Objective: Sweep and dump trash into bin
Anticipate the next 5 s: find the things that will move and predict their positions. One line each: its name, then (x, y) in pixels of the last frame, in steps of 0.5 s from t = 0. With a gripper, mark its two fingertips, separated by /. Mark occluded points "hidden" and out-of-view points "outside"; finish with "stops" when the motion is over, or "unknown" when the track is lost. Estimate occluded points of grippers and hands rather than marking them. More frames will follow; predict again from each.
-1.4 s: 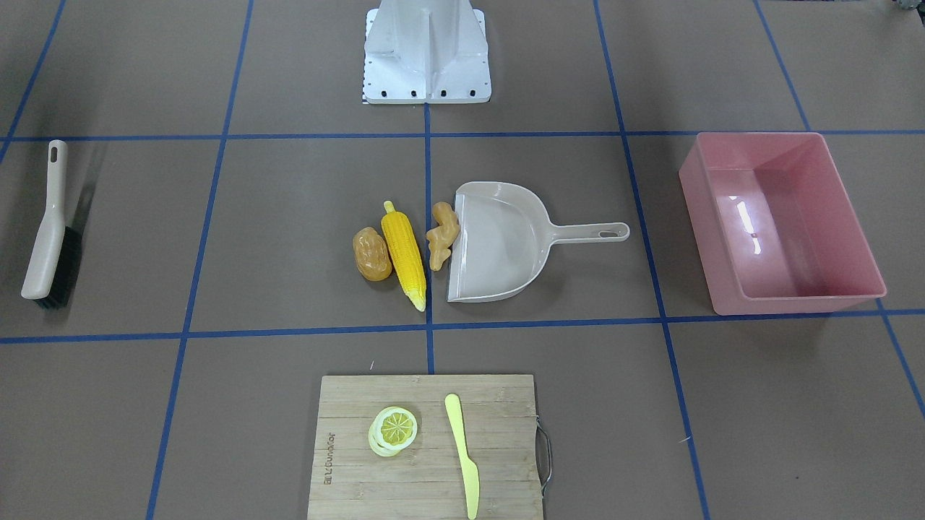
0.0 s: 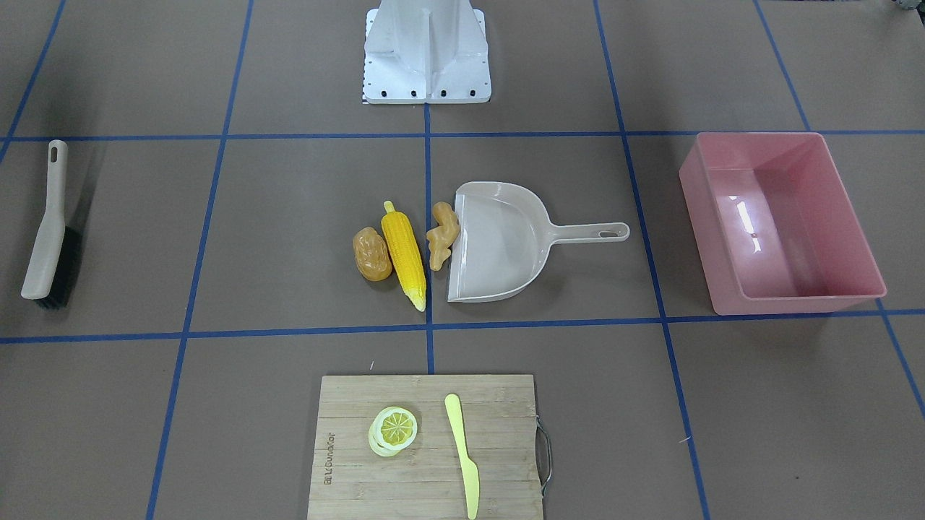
white brush with black bristles: (52, 237) (52, 237) (52, 237) (52, 237) (52, 237) (52, 237) (51, 235) (50, 233) (65, 231) (136, 231) (204, 227)
robot's left gripper: outside outside outside (870, 211)/(818, 176) (715, 222)/(685, 176) (635, 224)/(617, 176) (598, 220)/(587, 172) (597, 229)/(590, 183) (589, 249)/(583, 202) (588, 263)/(582, 216) (589, 269)/(583, 226)
robot's right gripper: outside outside (8, 161)/outside (68, 175)/(14, 181) (81, 178)/(27, 183) (84, 180)/(34, 183) (72, 185)/(56, 186) (75, 179)/(60, 180) (88, 176)/(71, 177) (135, 173)/(116, 175) (215, 186)/(197, 188)

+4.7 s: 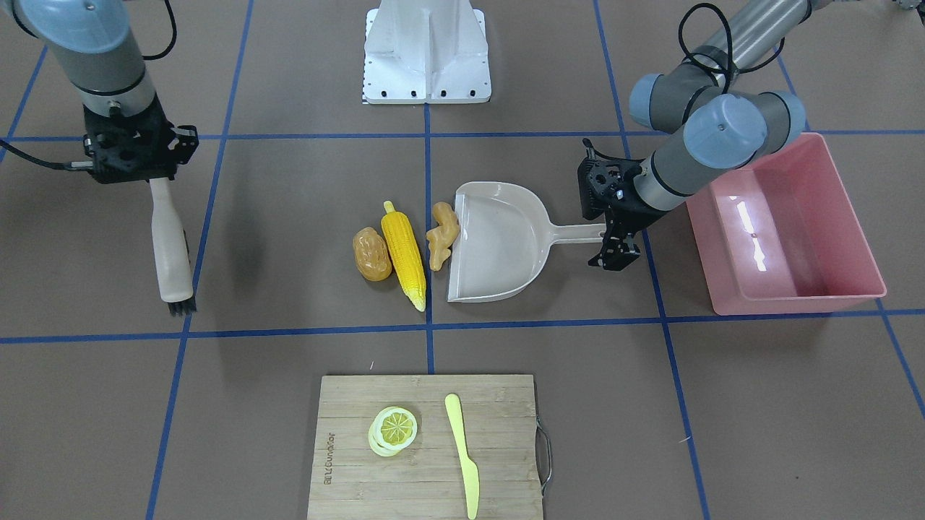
white brush with black bristles: (169, 231) (234, 224) (297, 219) (334, 228) (370, 236) (402, 227) (433, 219) (454, 211) (463, 206) (473, 201) (457, 196)
white dustpan: (510, 241) (510, 241) (510, 241) (510, 241) (510, 241) (511, 241) (513, 240) (516, 240) (521, 241) (527, 242) (530, 242)
yellow corn cob: (405, 256) (405, 256) (405, 256) (416, 253) (429, 251) (456, 244) (484, 237) (501, 235) (507, 237) stops
brown potato: (371, 254) (371, 254) (372, 254) (386, 257) (401, 259) (433, 259) (466, 259) (487, 263) (490, 268) (493, 272) (496, 274)
ginger root: (441, 235) (441, 235) (441, 235) (446, 234) (452, 232) (472, 223) (493, 214) (506, 211) (512, 213) (518, 215) (521, 214)
robot's right gripper: (170, 177)/(152, 179) (247, 188)/(231, 189) (299, 170)/(284, 170) (329, 168)/(314, 168) (377, 190)/(364, 190) (412, 186)/(398, 186) (440, 175)/(427, 176) (465, 165)/(452, 166) (482, 158)/(469, 160) (489, 154)/(476, 156) (485, 149)/(472, 151)

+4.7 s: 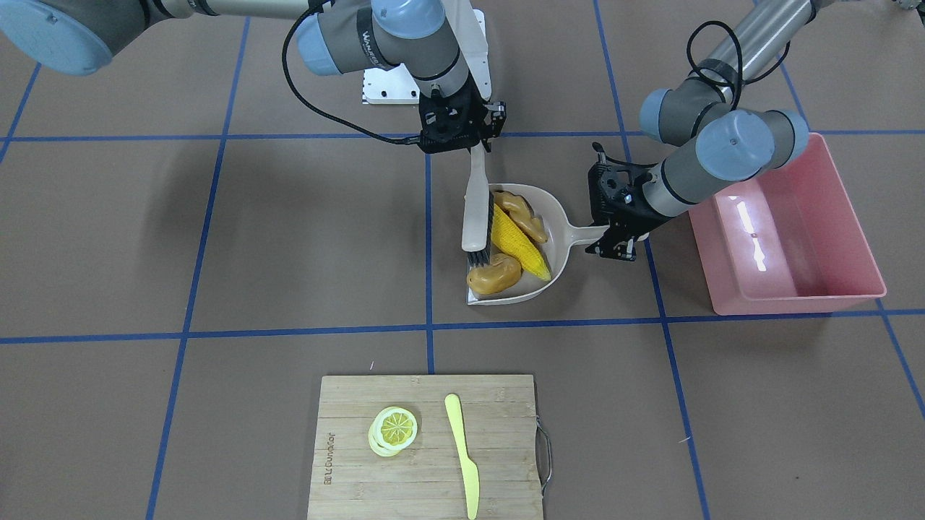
white brush with black bristles: (477, 199) (440, 192) (379, 192) (272, 206) (164, 219) (121, 231) (132, 241) (142, 251) (146, 248) (150, 245) (153, 243)
white dustpan: (529, 243) (531, 241) (536, 241) (550, 243) (563, 246) (631, 232) (742, 204) (849, 177) (854, 170) (859, 162) (862, 154)
yellow corn cob: (516, 241) (513, 237) (514, 235) (527, 236) (539, 238) (606, 224) (718, 197) (824, 173) (831, 186) (838, 200) (829, 228)
brown potato: (494, 274) (497, 274) (506, 277) (528, 283) (551, 290) (634, 275) (767, 242) (893, 211) (878, 222) (864, 233) (842, 246)
ginger root: (520, 215) (521, 213) (525, 212) (534, 211) (544, 210) (607, 196) (715, 171) (818, 148) (814, 155) (811, 162) (795, 183)
robot's left gripper: (584, 253)/(582, 237) (587, 251)/(585, 235) (585, 248)/(583, 232) (577, 243)/(573, 226) (599, 246)/(592, 228) (722, 212)/(709, 195) (848, 147)/(830, 133) (881, 132)/(863, 121) (901, 112)/(883, 101) (920, 100)/(901, 90) outside/(909, 87)
robot's right gripper: (489, 151)/(475, 154) (473, 146)/(460, 148) (397, 133)/(383, 135) (273, 140)/(256, 144) (162, 160)/(146, 163) (131, 178)/(116, 179) (139, 192)/(125, 193) (163, 202)/(149, 204) (178, 204)/(141, 209) (178, 205)/(129, 211) (104, 240)/(46, 245)

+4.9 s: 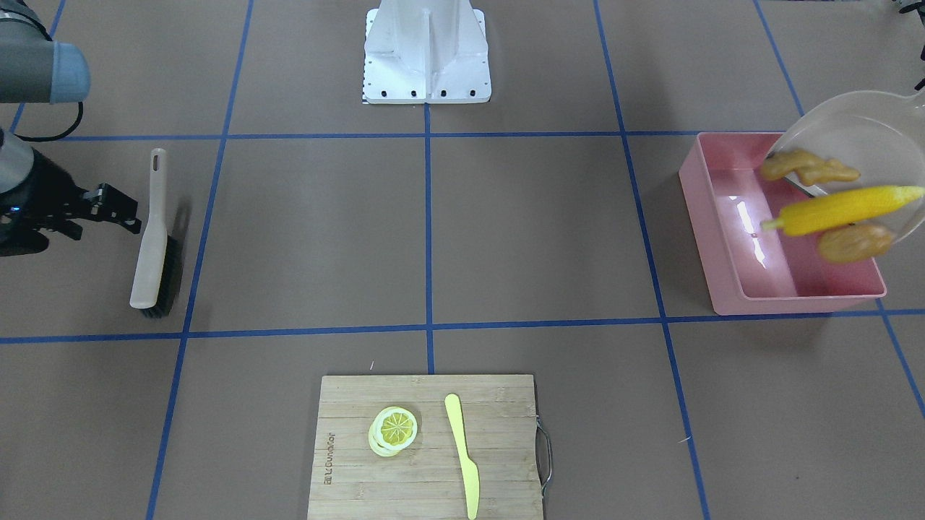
white dustpan: (863, 156) (859, 149) (825, 145) (746, 159) (633, 186) (578, 187) (524, 187) (488, 191) (490, 202) (492, 209) (494, 216)
yellow corn cob: (843, 209) (792, 281) (786, 289) stops
brown potato: (854, 241) (809, 258) stops
ginger root: (808, 168) (761, 225) (756, 231) stops
robot's left gripper: outside/(909, 87) outside/(908, 80) (907, 89)/(889, 75) (840, 130)/(825, 113) (690, 180)/(681, 164) (576, 208)/(572, 193) (539, 199)/(537, 183) (543, 199)/(541, 183) (545, 211)/(543, 194) (544, 218)/(542, 201) (545, 222)/(543, 204)
robot's right gripper: (138, 230)/(83, 236) outside outside outside outside outside outside outside outside outside outside

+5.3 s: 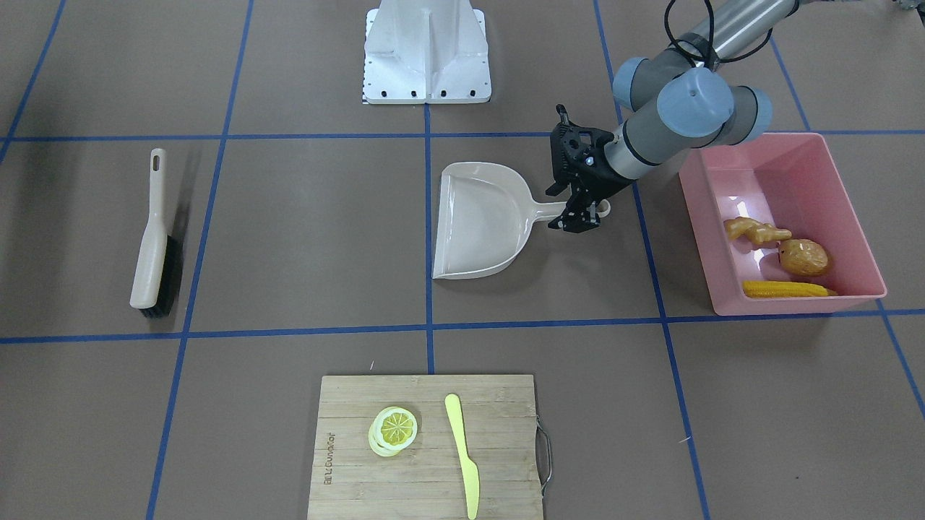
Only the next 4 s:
robot's left gripper: (546, 226)/(543, 202) (572, 242)/(564, 195) (690, 275)/(662, 223) (899, 269)/(842, 235) outside outside outside outside outside

